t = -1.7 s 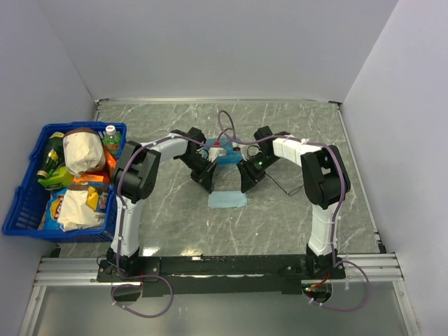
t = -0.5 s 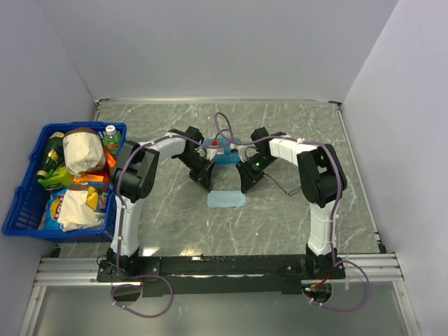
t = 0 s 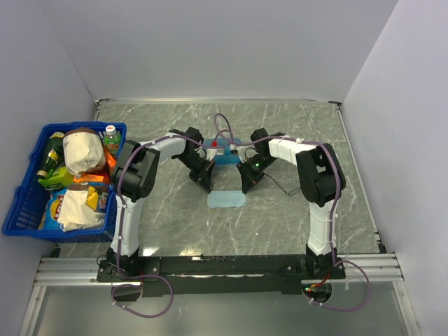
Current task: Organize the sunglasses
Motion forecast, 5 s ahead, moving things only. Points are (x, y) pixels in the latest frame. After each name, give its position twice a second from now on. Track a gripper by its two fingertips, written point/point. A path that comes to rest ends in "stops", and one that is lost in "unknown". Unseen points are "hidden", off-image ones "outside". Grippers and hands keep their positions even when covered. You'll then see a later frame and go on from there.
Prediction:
light blue cleaning cloth: (227, 199) (227, 197) (227, 193) (226, 188) (225, 179) (223, 166) (223, 164) (223, 162) (223, 160) stops
robot's left gripper: (211, 192)/(211, 192) (211, 191)/(211, 191) (212, 187)/(212, 187) (211, 181)/(211, 181) (211, 175)/(211, 175) (210, 162)/(210, 162) (210, 159)/(210, 159) (211, 155)/(211, 155) (208, 155)/(208, 155) (207, 152)/(207, 152) (207, 150)/(207, 150)
robot's right gripper: (243, 193)/(243, 192) (243, 189)/(243, 189) (242, 185)/(242, 185) (242, 181)/(242, 181) (239, 172)/(239, 172) (234, 161)/(234, 161) (233, 156)/(233, 156) (235, 153)/(235, 153) (236, 152)/(236, 152) (238, 151)/(238, 151) (239, 150)/(239, 150)

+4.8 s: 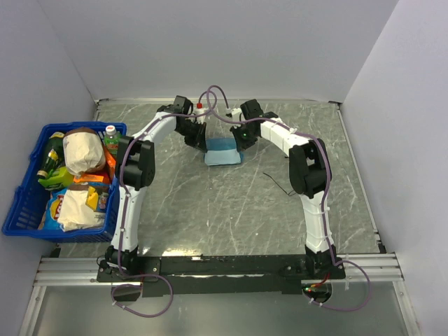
light blue cleaning cloth: (223, 158) (223, 156) (223, 154) (223, 153) (223, 153) (223, 151) (222, 149) stops
robot's left gripper: (207, 151)/(207, 151) (207, 149)/(207, 149) (207, 148)/(207, 148) (207, 147)/(207, 147) (208, 145)/(208, 145) (208, 145)/(208, 145) (207, 143)/(207, 143) stops
robot's right gripper: (239, 151)/(239, 151) (238, 148)/(238, 148) (238, 146)/(238, 146) (239, 146)/(239, 146) (240, 146)/(240, 146) (239, 144)/(239, 144) (239, 143)/(239, 143) (240, 143)/(240, 143) (239, 140)/(239, 140) stops

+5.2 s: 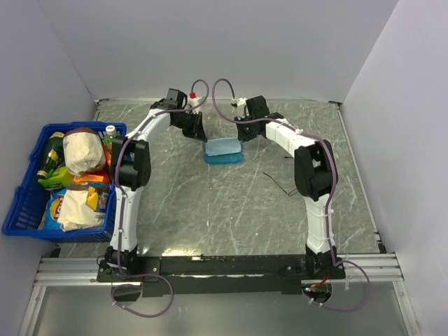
robot's left gripper: (207, 141)/(207, 141) (207, 142)/(207, 142) (207, 142)/(207, 142) (207, 142)/(207, 142) (207, 141)/(207, 141) (207, 141)/(207, 141) (200, 141)/(213, 141) (200, 142)/(214, 143) (198, 139)/(212, 141) (177, 141)/(192, 142) (171, 143)/(186, 148)
robot's right gripper: (240, 139)/(240, 139) (240, 139)/(240, 139) (240, 140)/(240, 140) (240, 140)/(240, 140) (240, 142)/(240, 142) (239, 142)/(242, 141) (239, 142)/(242, 141) (239, 142)/(242, 141) (241, 143)/(249, 138) (253, 150)/(267, 142) (282, 166)/(294, 153)

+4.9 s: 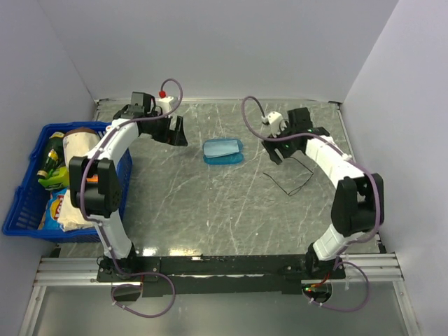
robot's left gripper: (172, 140)/(187, 144) (169, 152)/(184, 158) (167, 160)/(182, 166) (167, 164)/(182, 169) (168, 165)/(183, 170) stops
robot's right gripper: (272, 159)/(285, 147) (295, 191)/(302, 176) (300, 184)/(307, 168) (311, 188)/(313, 169) (309, 194)/(309, 180) (307, 194)/(307, 183) (305, 192)/(304, 187) (298, 189)/(298, 187) (283, 184)/(282, 179) (300, 183)/(300, 173) (304, 189)/(303, 180)

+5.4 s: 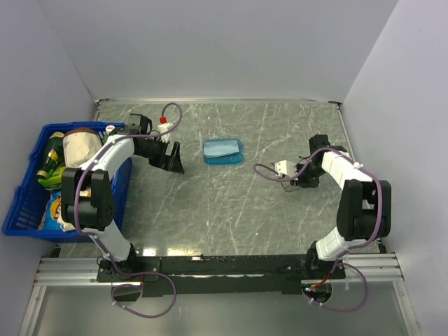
thin black-framed glasses: (294, 174) (299, 173) (277, 172) (256, 171) (255, 167) (255, 169) (252, 170) (250, 172) stops
robot's left gripper: (170, 168)/(184, 172) (170, 168)/(184, 172) (170, 167)/(184, 171) (187, 137)/(201, 148) (193, 143)/(208, 155) (198, 142)/(214, 155) (211, 154)/(225, 167) (214, 159)/(228, 173) (214, 161)/(228, 174) (212, 158)/(227, 172) (186, 123)/(207, 135)
robot's right gripper: (303, 187)/(302, 184) (301, 187)/(301, 187) (277, 186)/(277, 186) (261, 186)/(261, 186) (256, 183)/(256, 183) (257, 186)/(257, 186) (252, 187)/(252, 187) stops

